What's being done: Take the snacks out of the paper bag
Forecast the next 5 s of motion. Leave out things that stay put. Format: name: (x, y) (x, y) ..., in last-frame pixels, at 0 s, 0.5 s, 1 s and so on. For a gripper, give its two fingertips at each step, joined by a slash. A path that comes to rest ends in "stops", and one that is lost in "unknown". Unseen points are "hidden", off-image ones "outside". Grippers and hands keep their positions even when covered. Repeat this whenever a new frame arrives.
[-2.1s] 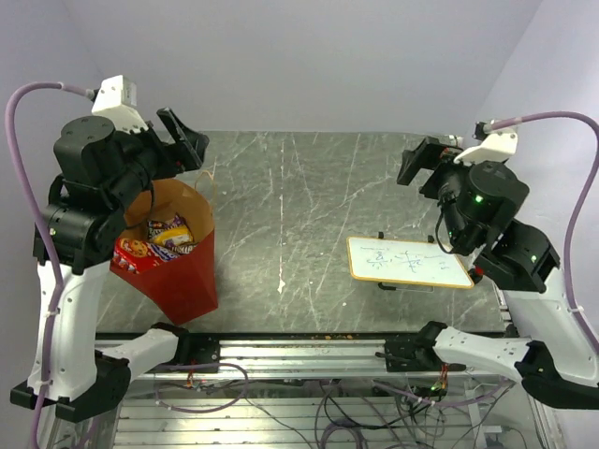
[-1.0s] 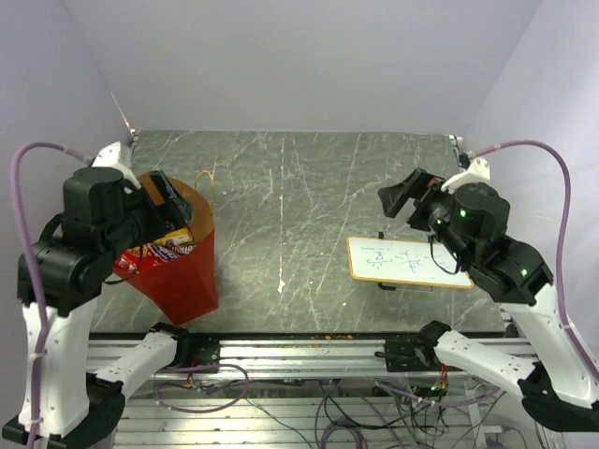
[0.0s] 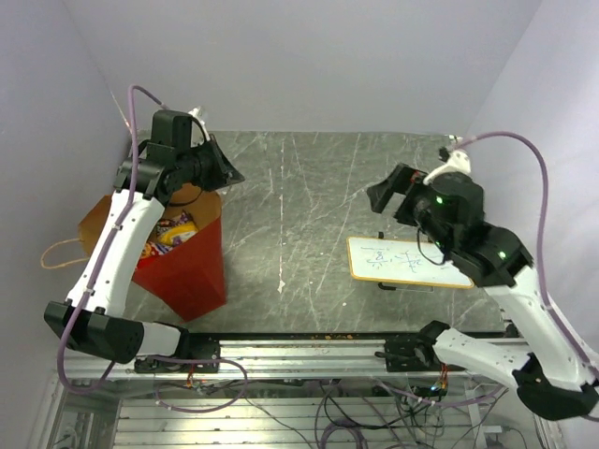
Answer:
red paper bag: (165, 245) (230, 221) (239, 216) (239, 216) (239, 216) (239, 216) (239, 216) (238, 216) (237, 215) (222, 219) (180, 230)
red cookie pouch: (145, 253) (201, 236) (212, 227) (212, 227) (212, 227) (212, 227) (212, 227) (211, 228) (208, 229) (193, 227) (159, 214)
purple candy packet: (183, 242) (246, 225) (256, 224) (256, 224) (256, 224) (256, 224) (256, 224) (255, 223) (255, 223) (238, 228) (191, 242)
yellow candy packet: (178, 233) (229, 215) (237, 213) (237, 213) (237, 213) (237, 213) (237, 213) (237, 213) (236, 213) (219, 216) (184, 223)
robot's left gripper: (245, 178)/(245, 178) (296, 153)/(296, 153) (278, 155)/(296, 146) (192, 216)/(225, 209) (165, 257)/(189, 235) (172, 246)/(197, 218) (156, 245)/(177, 217) (161, 236)/(173, 215) (169, 237)/(173, 228) (148, 206)/(148, 206) (136, 170)/(136, 170)
robot's right gripper: (370, 189)/(404, 198) (332, 171)/(366, 175) (319, 200)/(349, 198) (302, 193)/(331, 194) (291, 173)/(321, 168) (280, 159)/(311, 154) (278, 156)/(305, 150) (283, 149)/(303, 144) (283, 150)/(293, 148) (272, 161)/(273, 161) (234, 220)/(234, 219)

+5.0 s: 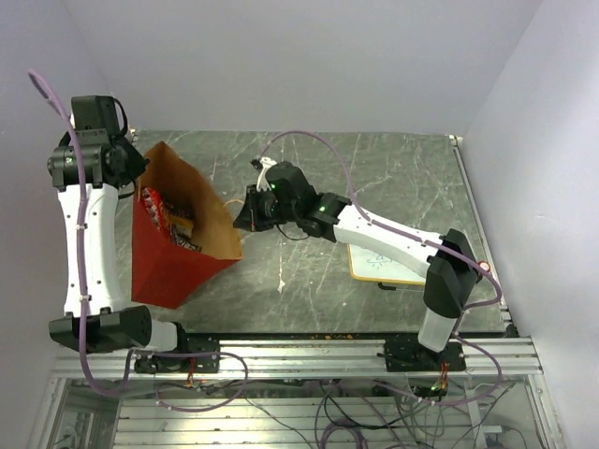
red paper bag: (176, 231) (184, 236) (202, 242) (210, 242) (214, 245) (214, 245) (213, 245) (207, 242) (197, 238) stops
red cookie pouch: (155, 213) (186, 231) (222, 239) (230, 239) (235, 242) (237, 242) (235, 243) (233, 238) (227, 221) (238, 194) (281, 171)
purple candy packet: (186, 243) hidden hidden hidden hidden hidden hidden hidden hidden (199, 251) (198, 247)
yellow candy packet: (181, 224) hidden hidden hidden hidden hidden hidden hidden hidden hidden (194, 229)
robot's left gripper: (141, 170)/(141, 170) (190, 189)/(190, 189) (197, 199)/(197, 199) (197, 203)/(197, 203) (198, 204)/(198, 204) (199, 203)/(199, 203) (199, 203)/(199, 203) (194, 203)/(194, 203) stops
robot's right gripper: (235, 224)/(235, 224) (244, 250)/(244, 250) (263, 247)/(273, 243) (240, 214)/(273, 202) (243, 225)/(268, 222) (239, 233)/(259, 232) (232, 241)/(240, 241) (227, 227)/(227, 227) (229, 204)/(230, 204) (232, 169)/(232, 169) (300, 127)/(301, 127)

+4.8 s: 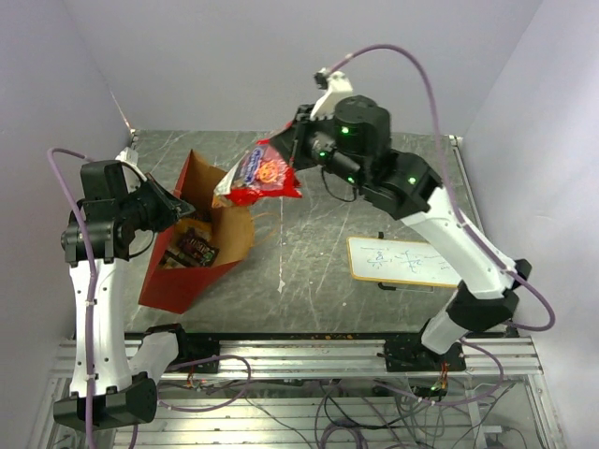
red paper bag: (193, 236) (196, 235) (194, 234) (195, 235) (198, 235) (198, 236) (201, 237) (196, 236) (208, 226) (209, 219) (218, 231)
red cookie pouch: (260, 173) (328, 166) (307, 177) (324, 184) (343, 190) stops
robot's left gripper: (192, 207)/(192, 207) (190, 200)/(190, 200) (189, 199)/(189, 199) (185, 195)/(185, 195) (184, 196)/(184, 196) (192, 204)/(192, 204) (193, 205)/(193, 205) (192, 209)/(192, 209) (172, 160)/(172, 160) (193, 150)/(193, 150) (226, 210)/(226, 210)
robot's right gripper: (272, 139)/(273, 139) (335, 135)/(336, 135) (310, 155)/(311, 155) (336, 169)/(336, 169) (357, 188)/(359, 189) (364, 194)/(386, 201) (275, 230)/(295, 235) (273, 240)/(281, 241) (263, 226)/(263, 225) (264, 252)/(264, 252) (277, 291)/(278, 290)

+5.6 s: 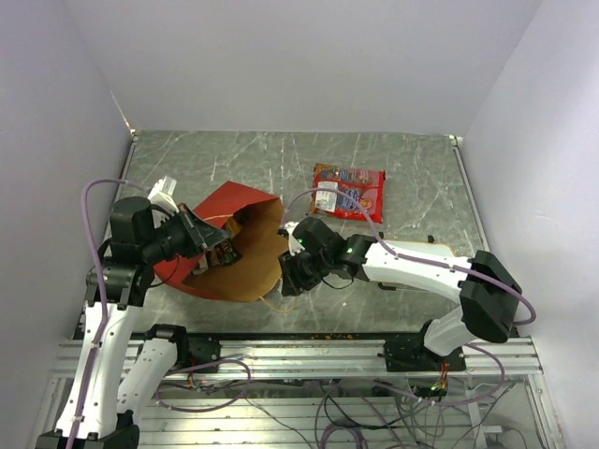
purple candy packet: (226, 250) (227, 252) (227, 253) (227, 253) (225, 253) hidden hidden hidden (243, 244) (295, 215) (352, 178)
robot's right gripper: (284, 293)/(292, 288) (286, 273)/(309, 262) (260, 268)/(276, 246) (235, 266)/(247, 245) (220, 259)/(236, 237) (216, 254)/(230, 239) (225, 252)/(228, 249) (230, 252)/(232, 249) (249, 257)/(251, 253) (293, 240)/(295, 236) (386, 183)/(390, 182)

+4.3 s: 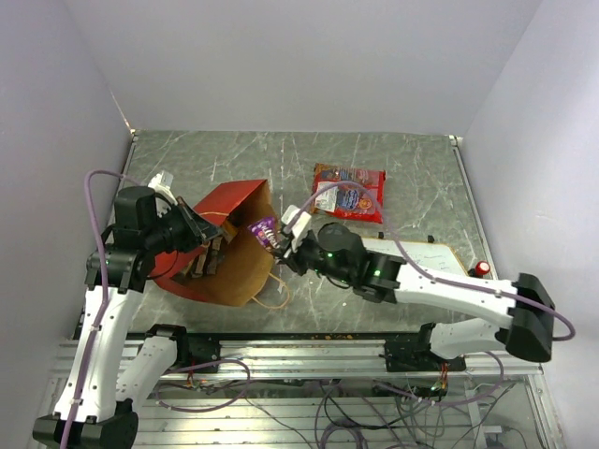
purple candy packet: (266, 234) (352, 178) hidden (392, 203) stops
robot's right gripper: (273, 249)/(275, 246) (359, 194)/(363, 192) (404, 199)/(407, 198) (392, 207)/(395, 206) (388, 203)/(400, 200) (379, 190)/(393, 188) (275, 231)/(284, 218) (231, 273)/(239, 254) (215, 265)/(230, 251) (208, 263)/(222, 254) (201, 257)/(213, 251)

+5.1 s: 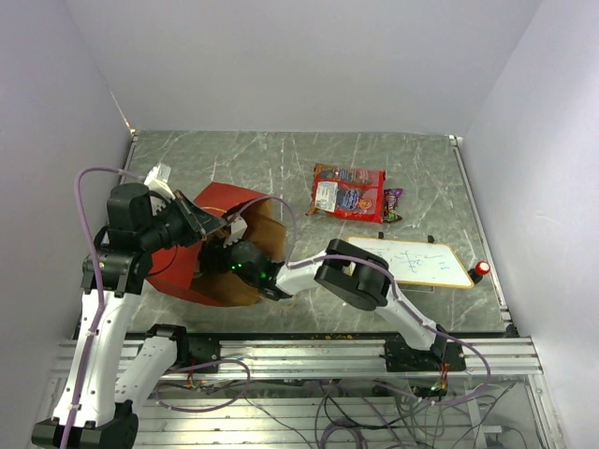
brown and white snack bar: hidden hidden hidden (222, 257) (247, 256) (279, 251) (334, 210) (407, 197) (420, 209) (407, 212) (407, 210)
robot's left gripper: (224, 221)/(224, 221) (223, 227)/(223, 227) (217, 233)/(217, 233) (216, 238)/(216, 238) (219, 235)/(219, 235) stops
robot's right gripper: (198, 254)/(211, 248) (198, 248)/(206, 244) (207, 245)/(207, 245) (220, 244)/(221, 244) (242, 244)/(243, 244) (279, 242)/(279, 241) (342, 192)/(343, 192) (414, 184)/(414, 184) (422, 198)/(423, 198) (407, 206)/(407, 206) (405, 202)/(408, 202)

